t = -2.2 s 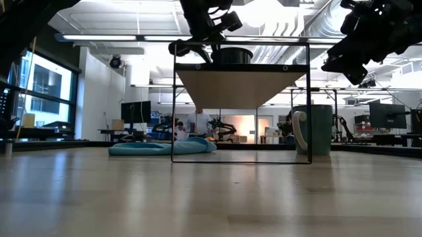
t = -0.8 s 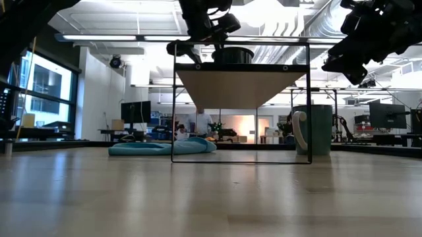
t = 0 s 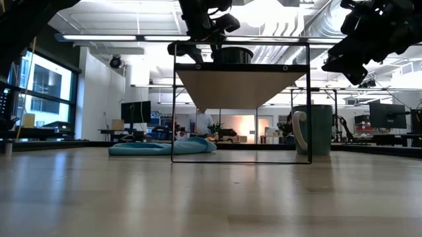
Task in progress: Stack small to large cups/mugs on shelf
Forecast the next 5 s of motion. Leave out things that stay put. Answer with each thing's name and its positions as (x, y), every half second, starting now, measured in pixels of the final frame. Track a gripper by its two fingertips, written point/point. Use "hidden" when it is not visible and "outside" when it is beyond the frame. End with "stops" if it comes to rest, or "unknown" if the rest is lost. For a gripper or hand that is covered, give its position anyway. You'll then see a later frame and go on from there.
robot's left gripper: (205, 73)/(217, 68) (205, 73)/(217, 68) (205, 73)/(218, 67) (205, 73)/(218, 67) (201, 73)/(214, 69) (208, 67)/(221, 61) (211, 36)/(221, 28) (196, 2)/outside outside outside outside
robot's right gripper: (328, 56)/(322, 70) (327, 56)/(322, 70) (327, 56)/(322, 70) (327, 56)/(322, 70) (328, 56)/(322, 70) (328, 56)/(322, 70) (327, 55)/(323, 70) (319, 39)/(316, 57) (309, 28)/(307, 43) (328, 16)/(333, 24) outside

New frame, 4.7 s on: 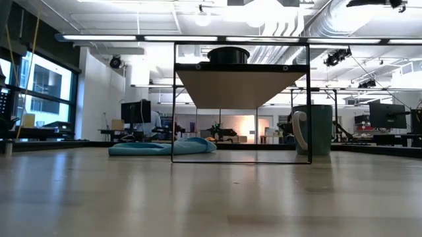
robot's left gripper: outside outside outside outside outside (145, 0)/outside (130, 14)/outside (121, 31)/(117, 15) (114, 35)/(110, 18) (113, 36)/(108, 19) (112, 39)/(108, 23)
robot's right gripper: (339, 0)/(344, 8) outside outside outside outside (358, 30)/(367, 39) (339, 64)/(351, 70) (326, 75)/(339, 79) (320, 92)/(329, 94) (317, 102)/(326, 104) (317, 106)/(326, 108)

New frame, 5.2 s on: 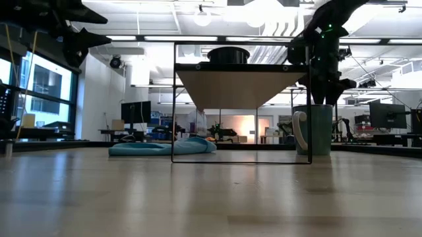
large green mug with white handle: (313, 130) (313, 130) (313, 130) (313, 130) (313, 130) (314, 129) (316, 128) (325, 119) (326, 104) (325, 83) (321, 53)
robot's right gripper: (319, 111)/(327, 112) (317, 112)/(325, 113) (317, 112)/(325, 113) (320, 112)/(325, 113) (321, 112)/(325, 113) (324, 112)/(324, 112) (328, 108)/(328, 108) (338, 97)/(338, 97) (341, 85)/(341, 85) (343, 68)/(343, 68) (340, 37)/(340, 37)

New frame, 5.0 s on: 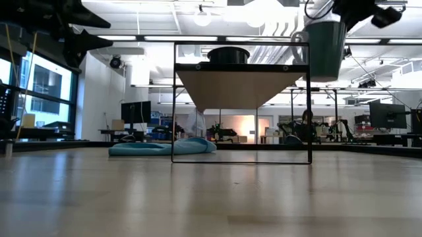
large green mug with white handle: (321, 51) (306, 42) (291, 33) (275, 31) (257, 29) (238, 28) (234, 30) (230, 35) (211, 47) (196, 61) (195, 61)
robot's left gripper: (113, 44)/(111, 29) (114, 46)/(113, 32) (114, 46)/(113, 32) (114, 46)/(113, 33) (114, 46)/(113, 34) (114, 46)/(113, 34) (114, 46)/(113, 34) (114, 46)/(113, 34) (124, 45)/(125, 32) (157, 63)/(159, 52) (160, 71)/(164, 62)
robot's right gripper: (341, 35)/(341, 35) (338, 24)/(338, 24) (310, 16)/(310, 16) (294, 7)/(294, 7) (281, 3)/(281, 3) (263, 4)/(263, 4) outside outside (268, 13)/(268, 13) (268, 28)/(268, 28) (262, 26)/(262, 26)

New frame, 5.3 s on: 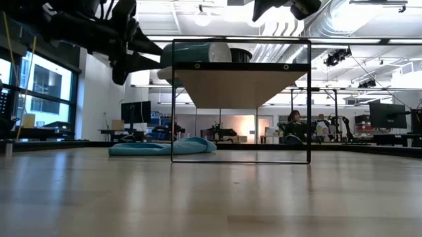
large green mug with white handle: (195, 61) (195, 60) (196, 60) (196, 59) (196, 59) (196, 59) (196, 59) (196, 59) (197, 57) (198, 51) (199, 41)
robot's left gripper: (163, 66)/(165, 56) (163, 62)/(164, 50) (161, 59)/(161, 46) (159, 45)/(158, 31) (161, 41)/(160, 25) (150, 47)/(149, 33) (155, 47)/(155, 32) (167, 47)/(166, 32) (183, 47)/(183, 32) (189, 30)/(189, 29) (188, 23)/(188, 23)
robot's right gripper: (255, 21)/(255, 21) (250, 23)/(250, 23) (248, 28)/(248, 28) (249, 22)/(249, 22) (250, 22)/(254, 26) (240, 16)/(247, 23) (232, 14)/(239, 21) (233, 14)/(240, 22) (248, 2)/(254, 10) outside outside

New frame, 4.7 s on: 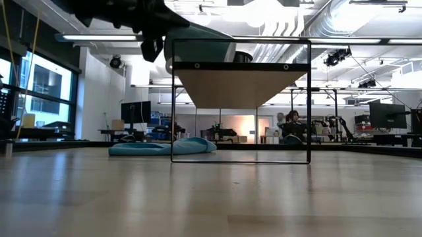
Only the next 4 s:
large green mug with white handle: (199, 48) (199, 36) (199, 29) (201, 25) (207, 27) (212, 29) (214, 28) (219, 31) (222, 33)
robot's left gripper: (188, 28)/(188, 27) (188, 13)/(188, 13) outside outside outside (212, 8)/(212, 7) (216, 5)/(216, 5) (219, 11)/(219, 11) (222, 15)/(222, 15)
robot's right gripper: outside outside outside/(286, 1) (293, 6)/(299, 11) (315, 5)/(321, 8) outside/(325, 0) (329, 14)/(335, 17) (328, 21)/(334, 26) (328, 21)/(333, 26)

